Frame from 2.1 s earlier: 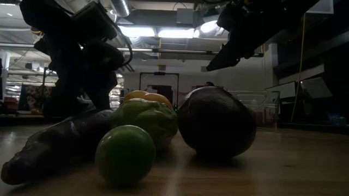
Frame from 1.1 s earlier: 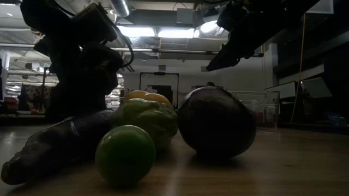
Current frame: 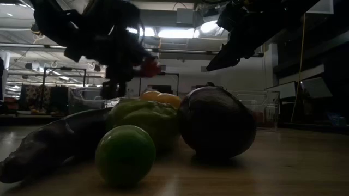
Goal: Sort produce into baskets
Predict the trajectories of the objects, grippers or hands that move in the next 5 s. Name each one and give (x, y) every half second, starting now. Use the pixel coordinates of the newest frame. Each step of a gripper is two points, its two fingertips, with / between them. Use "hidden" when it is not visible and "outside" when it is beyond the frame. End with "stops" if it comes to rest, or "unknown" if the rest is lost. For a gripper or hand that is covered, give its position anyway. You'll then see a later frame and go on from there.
small red radish: (151, 68) (163, 36) (150, 32) (125, 51) (106, 81) hidden hidden hidden hidden hidden hidden
robot's left gripper: (152, 74)/(155, 58) (168, 36)/(166, 22) (153, 32)/(151, 22) (125, 56)/(125, 49) (104, 86)/(105, 83) (98, 91)/(101, 86) (122, 71)/(122, 65) (125, 59)/(120, 53) (129, 86)/(128, 74) (126, 113)/(126, 110) (120, 129)/(122, 129)

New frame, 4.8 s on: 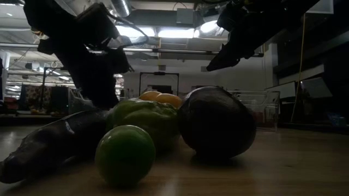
robot's left gripper: (123, 121)/(124, 120) (124, 130)/(128, 129) (124, 130)/(129, 128) (125, 129)/(128, 129) (136, 95)/(138, 92) (135, 63)/(137, 59) (111, 82)/(114, 81) (100, 90)/(104, 90) (100, 90)/(104, 90) (115, 78)/(119, 76) (121, 66)/(125, 54)

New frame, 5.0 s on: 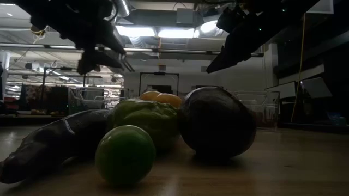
yellow baby corn: hidden hidden hidden hidden hidden hidden hidden hidden (121, 65) (115, 69) (95, 87)
robot's left gripper: (121, 66)/(125, 54) (75, 65)/(89, 47) (54, 78)/(84, 63) (61, 127)/(93, 115) (66, 136)/(95, 126) (74, 147)/(103, 135) (80, 146)/(92, 141) (104, 115)/(112, 111) (123, 73)/(128, 68) (111, 69)/(114, 66) (95, 85)/(98, 84)

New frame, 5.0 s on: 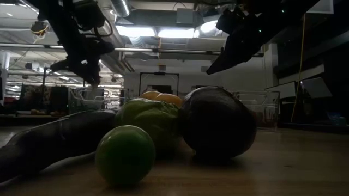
yellow baby corn: (95, 87) (86, 100) hidden hidden hidden hidden hidden hidden hidden hidden hidden
robot's left gripper: (95, 85)/(98, 84) (87, 97)/(91, 96) (84, 97)/(93, 95) stops
robot's right gripper: (208, 72)/(208, 74) (209, 88)/(208, 88) (209, 89)/(208, 89) (209, 89)/(208, 89) (208, 88)/(208, 89) (206, 87)/(209, 90) (213, 72)/(200, 79) (210, 68)/(196, 74) (202, 111)/(189, 111) (209, 128)/(195, 128) (204, 122)/(196, 122)

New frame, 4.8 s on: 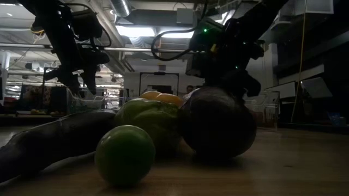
brown kiwi: hidden hidden (215, 75) (228, 88) (241, 100) hidden hidden hidden hidden hidden hidden
robot's left gripper: (84, 97)/(94, 95) (84, 97)/(94, 95) (84, 97)/(94, 95) (84, 97)/(94, 95) (84, 97)/(94, 95) (84, 97)/(94, 94) (84, 96)/(94, 94) (89, 94)/(99, 92) (107, 69)/(114, 64) (119, 53)/(125, 41) (127, 43)/(134, 26)
robot's right gripper: (207, 128)/(196, 128) (206, 93)/(198, 96) (222, 73)/(219, 71) (233, 86)/(233, 83) (236, 104)/(239, 102) (230, 106)/(233, 104) (229, 106)/(234, 103) (226, 104)/(232, 102) stops

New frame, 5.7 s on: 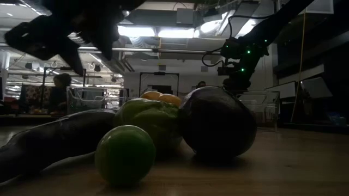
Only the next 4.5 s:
long purple eggplant: (55, 141) (55, 141) (55, 141) (55, 141) (56, 141) (57, 141) (58, 141) (77, 108) (99, 67) (113, 42)
wrinkled green chayote: (148, 127) (148, 127) (148, 127) (149, 127) (151, 127) (153, 127) stops
robot's left gripper: (82, 74)/(106, 59) (109, 62)/(134, 39) (89, 95)/(130, 59) (77, 130)/(121, 101) (76, 145)/(122, 118) (87, 142)/(134, 116) (101, 138)/(135, 119) (107, 120)/(135, 102) (103, 73)/(124, 58) (126, 51)/(139, 40)

